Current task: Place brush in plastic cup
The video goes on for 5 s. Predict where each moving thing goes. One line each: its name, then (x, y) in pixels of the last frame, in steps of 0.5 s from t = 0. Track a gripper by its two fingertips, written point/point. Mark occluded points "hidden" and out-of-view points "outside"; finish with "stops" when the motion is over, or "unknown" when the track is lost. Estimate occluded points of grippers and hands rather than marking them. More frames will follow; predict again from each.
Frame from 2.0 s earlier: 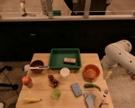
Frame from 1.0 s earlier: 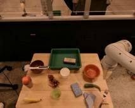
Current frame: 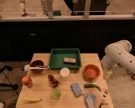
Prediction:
robot's right gripper: (104, 79)/(99, 64) (104, 79)/(99, 64) (104, 79)/(99, 64) (94, 78)/(91, 63) (84, 75)/(81, 60) (79, 72)/(76, 57) (79, 72)/(76, 57) (74, 71)/(73, 56) (61, 68)/(61, 53) (51, 68)/(51, 53) (47, 70)/(46, 56)

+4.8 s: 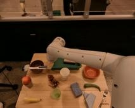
robot's right gripper: (48, 69)/(47, 55) (47, 71)/(46, 57) (46, 71)/(45, 57) (40, 72)/(41, 59) (41, 75)/(42, 62) (41, 75)/(42, 63) (41, 75)/(42, 63) (41, 74)/(42, 65) (41, 70)/(42, 68) (41, 70)/(41, 69) (42, 68)/(42, 67)

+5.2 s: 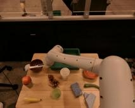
white dish brush: (36, 67) (37, 64) (36, 63) (40, 67) (43, 70) (44, 72) (45, 73) (46, 74) (50, 76) (54, 81) (56, 86)
robot's right gripper: (42, 67)/(42, 66) (43, 65)/(43, 64) (43, 64)/(43, 63) (44, 66)/(44, 65) (52, 70)/(52, 69) (54, 75)/(54, 74) (54, 75)/(54, 74) (54, 75)/(54, 74) (58, 77)/(58, 76) (62, 82)/(62, 80) (66, 86)/(66, 85)

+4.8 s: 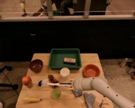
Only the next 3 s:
white dish brush: (56, 84) (57, 88) (58, 92) stops
robot's right gripper: (65, 84)/(65, 83) (68, 89)/(68, 88) (67, 93)/(67, 91) (66, 94)/(66, 93) stops

